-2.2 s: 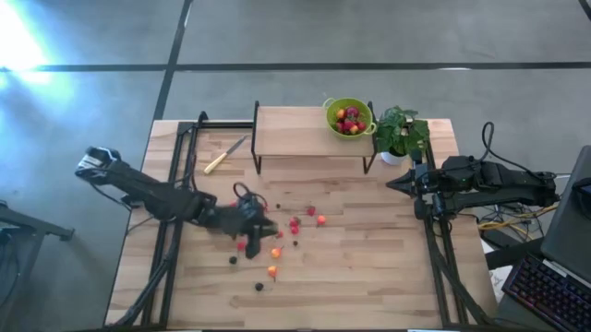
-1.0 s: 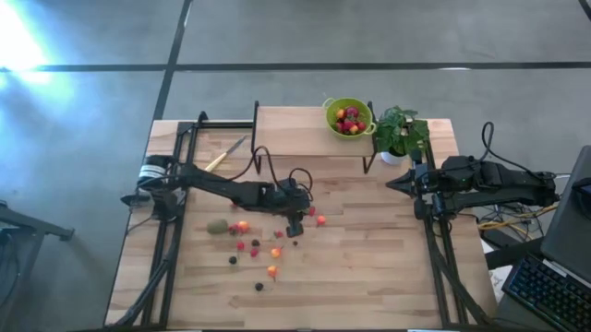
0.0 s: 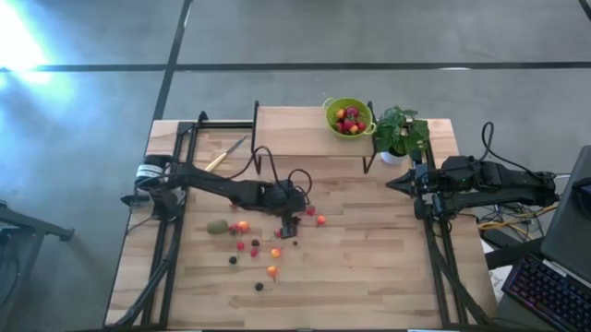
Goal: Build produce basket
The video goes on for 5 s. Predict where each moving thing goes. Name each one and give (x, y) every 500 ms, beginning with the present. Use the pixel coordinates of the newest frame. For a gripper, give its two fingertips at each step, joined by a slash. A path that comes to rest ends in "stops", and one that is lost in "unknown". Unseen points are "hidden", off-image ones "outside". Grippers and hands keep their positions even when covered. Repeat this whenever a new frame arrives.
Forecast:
large red strawberry: (234, 229) hidden hidden hidden hidden hidden hidden hidden (281, 219) (312, 215) (316, 218)
robot's left gripper: (300, 208)/(301, 219) (279, 207)/(281, 218) (252, 220)/(254, 232) (242, 231)/(244, 243) (230, 228)/(232, 237) (231, 229)/(233, 237) (232, 231)/(232, 232) (239, 231)/(239, 232) (278, 224)/(278, 224) (308, 217)/(308, 217) (311, 222)/(311, 222)
robot's right gripper: (386, 186)/(385, 186) (386, 186)/(386, 186) (386, 186)/(385, 186) (385, 186)/(385, 186) (386, 186)/(385, 186) (386, 186)/(385, 186) (385, 186)/(385, 186) (386, 186)/(385, 186) (385, 186)/(385, 186) (364, 194)/(364, 194) (342, 217)/(342, 216)

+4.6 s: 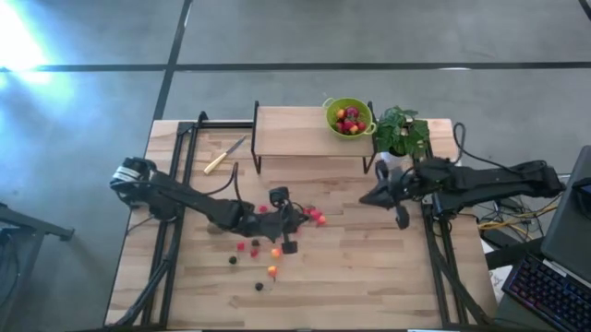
large red strawberry: (314, 215) (317, 219) (319, 207) (317, 204) (317, 203) (318, 202) (324, 192) (339, 153) (354, 132) (363, 119) (363, 119)
robot's left gripper: (309, 217)/(309, 217) (311, 218)/(311, 218) (312, 207)/(312, 208) (310, 201)/(310, 202) (310, 202)/(310, 203) (310, 202)/(310, 203) (309, 197)/(310, 211) stops
robot's right gripper: (359, 203)/(359, 202) (339, 217)/(339, 215) (326, 210)/(323, 196) (317, 209)/(315, 191) (316, 213)/(314, 199) (316, 211)/(314, 202) (320, 202)/(319, 194) (335, 150)/(337, 141) (350, 121)/(353, 114) (361, 123)/(364, 116) (360, 124)/(366, 114)

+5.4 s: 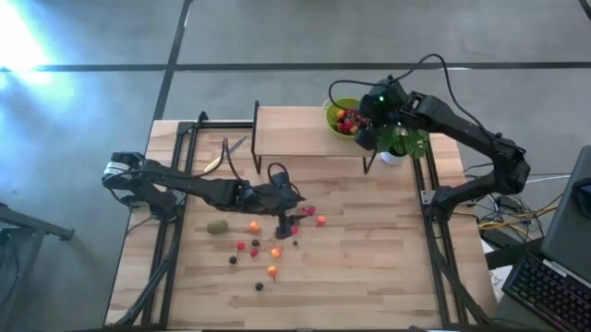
red-orange cherry: (320, 220) (320, 220) (320, 220) (320, 220) (320, 221) (320, 222) (320, 222) (321, 222) (327, 196) (347, 142) (358, 124)
robot's left gripper: (304, 199)/(306, 215) (298, 201)/(300, 216) (289, 197)/(291, 212) (292, 193)/(294, 208) stops
robot's right gripper: (355, 125)/(360, 113) (341, 174)/(342, 162) (333, 206)/(332, 195) (327, 218)/(327, 204) (322, 226)/(322, 211) (320, 228)/(320, 215) (320, 225)/(320, 219) (320, 226)/(320, 220) (324, 205)/(324, 199) (345, 142)/(347, 137) (358, 124)/(361, 119)

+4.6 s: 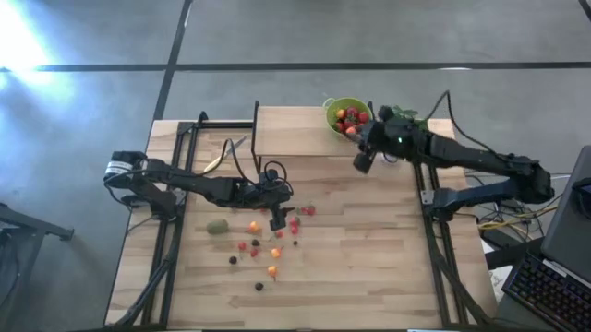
red-orange cherry: (351, 131) (359, 122) (360, 126) hidden (358, 129) stops
small red strawberry: (303, 210) (303, 210) (303, 210) (303, 210) (303, 210) (303, 210) (303, 210) (303, 210) (301, 211) (306, 202) (316, 205)
robot's left gripper: (292, 193)/(295, 207) (292, 193)/(295, 207) (292, 193)/(295, 207) (292, 193)/(295, 207) (288, 196)/(290, 210) (291, 200)/(293, 213) (293, 203)/(294, 212) (293, 206)/(294, 209) (293, 207)/(293, 207) (306, 202)/(306, 202) (314, 200)/(314, 200)
robot's right gripper: (349, 134)/(351, 129) (357, 124)/(360, 120) (356, 127)/(362, 118) (347, 142)/(352, 131) (339, 181)/(341, 171) (336, 192)/(337, 181) (336, 191)/(337, 183) (336, 191)/(337, 182) (336, 193)/(337, 182) (332, 206)/(332, 196) (329, 213)/(329, 199)

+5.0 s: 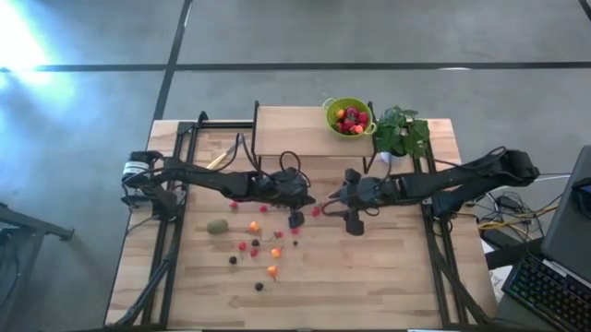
small red strawberry: (316, 205) (319, 206) (319, 207) (317, 198) (311, 162) stops
robot's left gripper: (314, 200)/(314, 200) (316, 201)/(316, 201) (317, 202)/(317, 202) (317, 202)/(317, 202) (314, 201)/(314, 202) (302, 193)/(304, 204) (307, 176)/(314, 187) (308, 168)/(319, 175) (308, 166)/(320, 172) (307, 164)/(320, 169) (307, 161)/(319, 165)
robot's right gripper: (329, 213)/(329, 199) (322, 218)/(321, 204) (322, 214)/(321, 207) (322, 211)/(322, 210) (325, 205)/(325, 202) (328, 204)/(331, 194) (336, 193)/(340, 184) (351, 184)/(356, 175) stops

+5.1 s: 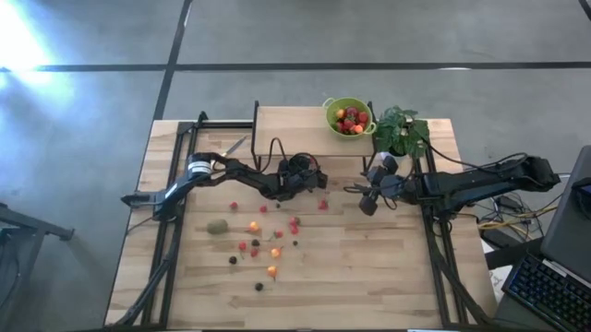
robot's left gripper: (307, 161)/(319, 165) (305, 160)/(318, 164) (305, 159)/(317, 162) (305, 160)/(316, 162) (307, 161)/(313, 162) (309, 162)/(312, 163) (312, 167)/(315, 168) (316, 178)/(318, 180) stops
robot's right gripper: (354, 184)/(360, 175) (354, 185)/(359, 177) (354, 185)/(359, 177) (354, 185)/(359, 176) (354, 186)/(358, 178) (355, 185)/(358, 179) (353, 190)/(356, 184) (352, 198)/(352, 196) (352, 198)/(352, 197) (345, 183)/(345, 183) (327, 178)/(327, 178)

